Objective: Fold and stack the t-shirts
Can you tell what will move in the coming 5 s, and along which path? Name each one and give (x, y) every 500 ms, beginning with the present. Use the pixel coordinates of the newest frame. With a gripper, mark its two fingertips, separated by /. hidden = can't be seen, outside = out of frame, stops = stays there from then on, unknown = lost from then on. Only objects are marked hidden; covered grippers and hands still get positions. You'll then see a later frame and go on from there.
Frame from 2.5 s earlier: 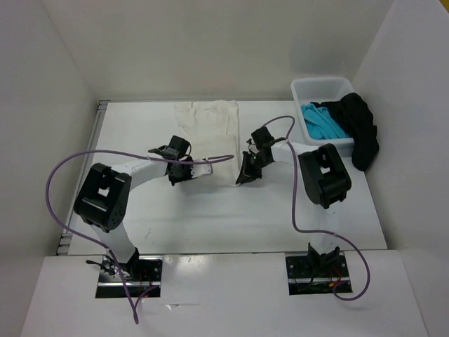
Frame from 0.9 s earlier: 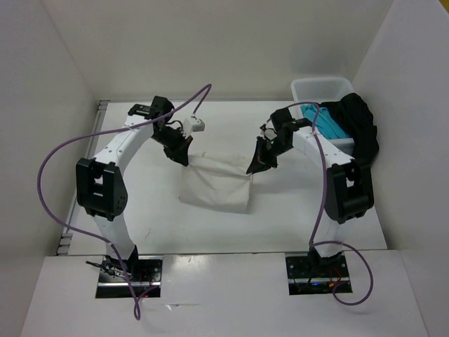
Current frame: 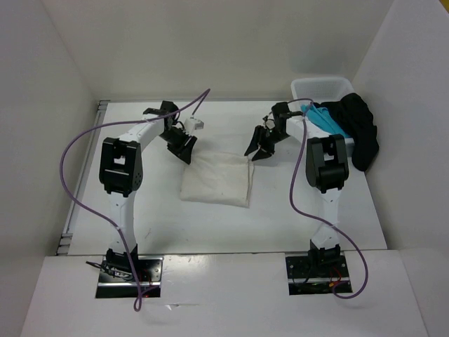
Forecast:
white t-shirt: (217, 178) (217, 178) (217, 178) (217, 178) (217, 178) (218, 178) (208, 169) (157, 135) (136, 119) (130, 119) (124, 119)
robot's left gripper: (185, 158)/(191, 163) (187, 129)/(195, 137) (191, 152)/(197, 158) (176, 139)/(187, 145) (179, 169)/(190, 173) (190, 173)/(197, 174) (190, 169)/(190, 169) (129, 132)/(129, 132) (110, 119)/(110, 119) (97, 122)/(100, 122) (87, 111)/(104, 114)
robot's right gripper: (245, 155)/(252, 160) (236, 140)/(236, 140) (244, 159)/(244, 159) (247, 156)/(247, 156) (248, 141)/(252, 143) (253, 143)/(257, 144) (270, 137)/(274, 139) (276, 139)/(280, 141) (276, 139)/(280, 141) (267, 141)/(273, 143) (266, 142)/(274, 145)

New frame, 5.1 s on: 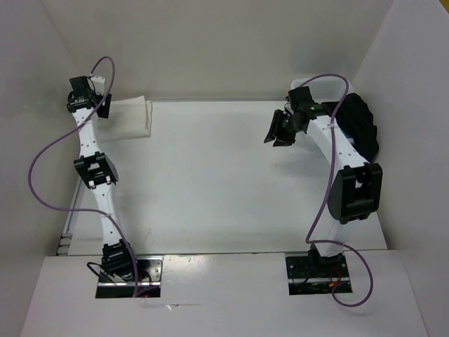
black t-shirt: (356, 126) (356, 126) (356, 126) (356, 126) (323, 133) (288, 141) (253, 148) (232, 173) (220, 198) (220, 198) (220, 194)
robot's left gripper: (86, 110)/(105, 114) (123, 93)/(141, 101) (181, 123)/(193, 137) (188, 158)/(199, 168) (185, 156)/(197, 165) (182, 149)/(194, 158) (132, 124)/(150, 131) (153, 130)/(168, 143) (206, 222)/(200, 244) (211, 239)/(199, 259) (209, 256)/(209, 256)
robot's right gripper: (265, 142)/(273, 145) (264, 140)/(274, 144) (338, 93)/(359, 107) (344, 123)/(362, 132) (354, 124)/(354, 124) (335, 60)/(335, 60) (273, 54)/(273, 54) (239, 120)/(262, 120) (275, 149)/(298, 156) (267, 163)/(288, 170) (264, 169)/(277, 173)

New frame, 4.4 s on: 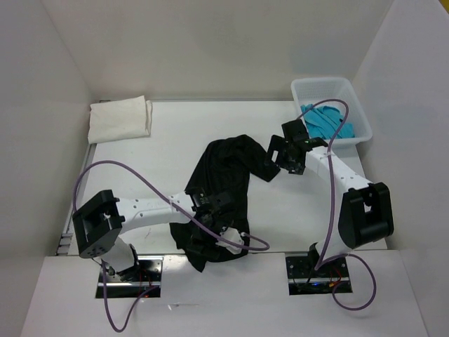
black t-shirt: (220, 198) (220, 196) (220, 185) (214, 171) (213, 171) (213, 159) (213, 145) (215, 148) (217, 158) (217, 161) (222, 165)
robot's left gripper: (210, 234)/(200, 255) (210, 253)/(208, 258) (191, 210)/(191, 210) (156, 145)/(167, 158) (159, 162)/(166, 172) (156, 177)/(167, 185) (167, 164)/(167, 164) (136, 112)/(137, 113) (144, 181)/(153, 189) (152, 194)/(162, 205) (147, 197)/(158, 210)
robot's right gripper: (267, 164)/(288, 171) (262, 169)/(281, 175) (273, 175)/(273, 175) (267, 184)/(267, 184) (263, 185)/(263, 185) (263, 185)/(263, 185) (270, 159)/(270, 159) (293, 110)/(293, 110) (273, 182)/(273, 182) (274, 180)/(274, 180) (271, 180)/(288, 190)

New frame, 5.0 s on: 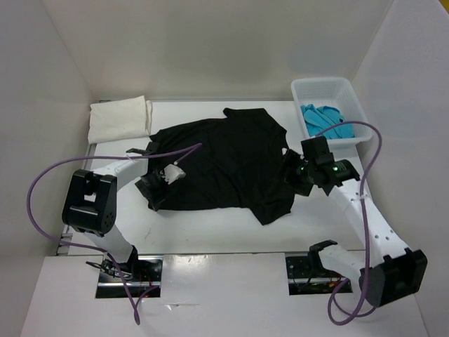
black t-shirt: (222, 165) (222, 165) (224, 165) (224, 165) (217, 101) (217, 127) (217, 177) (217, 176) (217, 172) stops
robot's left gripper: (147, 197)/(158, 210) (149, 192)/(159, 202) (153, 196)/(153, 196) (149, 192)/(149, 192) (132, 73)/(132, 73) (139, 137)/(139, 137) (140, 200)/(140, 200) (142, 190)/(142, 190) (142, 181)/(147, 186) (135, 161)/(144, 168) (149, 186)/(152, 188)
robot's right gripper: (272, 180)/(288, 190) (273, 198)/(289, 210) (270, 207)/(286, 221) (278, 215)/(278, 215) (294, 59)/(294, 59) (276, 139)/(276, 139) (269, 210)/(269, 210) (272, 199)/(272, 199) (272, 185)/(272, 185) stops

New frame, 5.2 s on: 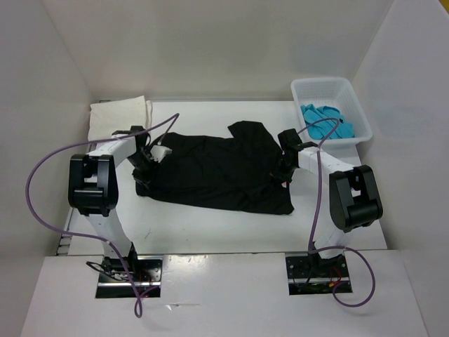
black t-shirt: (217, 171) (217, 170) (217, 169) (217, 169) (217, 169) (217, 169) (217, 169) (217, 169) (236, 156) (260, 139) (272, 121)
robot's left gripper: (150, 189)/(153, 191) (135, 183)/(142, 186) (130, 172)/(137, 175) (141, 178)/(148, 180) (148, 183)/(150, 184) (146, 176)/(146, 176) (144, 176)/(150, 179) (149, 179)/(149, 179) (130, 112)/(130, 112) (135, 128)/(135, 128) (201, 148)/(205, 154)
robot's right gripper: (272, 182)/(272, 182) (273, 182)/(273, 182) (274, 181)/(274, 181) (274, 181)/(274, 181) (274, 181)/(274, 181) (274, 181)/(274, 181) (274, 181)/(274, 181) (274, 181)/(274, 181) (293, 105)/(293, 105) (298, 134)/(298, 134) (281, 124)/(281, 124)

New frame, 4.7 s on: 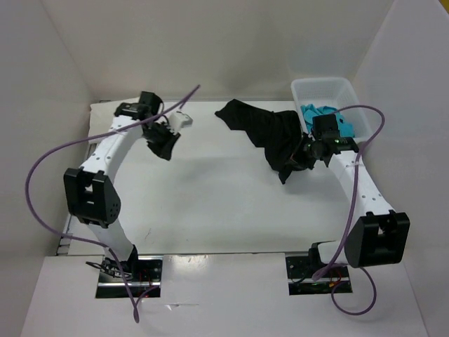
black t-shirt: (270, 132) (269, 123) (254, 161) (248, 178) (249, 178) (250, 178) (249, 177) (224, 120) (217, 116) (213, 147) (213, 156)
robot's left gripper: (168, 157)/(170, 159) (203, 137)/(208, 144) (194, 166)/(199, 175) (192, 189)/(198, 205) (199, 184)/(206, 194) (197, 186)/(204, 197) (198, 193)/(198, 193) (126, 66)/(126, 66) (138, 140)/(138, 140) (139, 198)/(139, 198) (139, 182)/(139, 182)
robot's right gripper: (288, 162)/(288, 162) (278, 80)/(278, 80) (282, 137)/(282, 137) (279, 143)/(279, 143) (280, 142)/(280, 142) (284, 140)/(284, 140) (284, 139)/(284, 139) (297, 55)/(297, 55) (281, 148)/(281, 148) (271, 192)/(271, 192) (270, 168)/(270, 168)

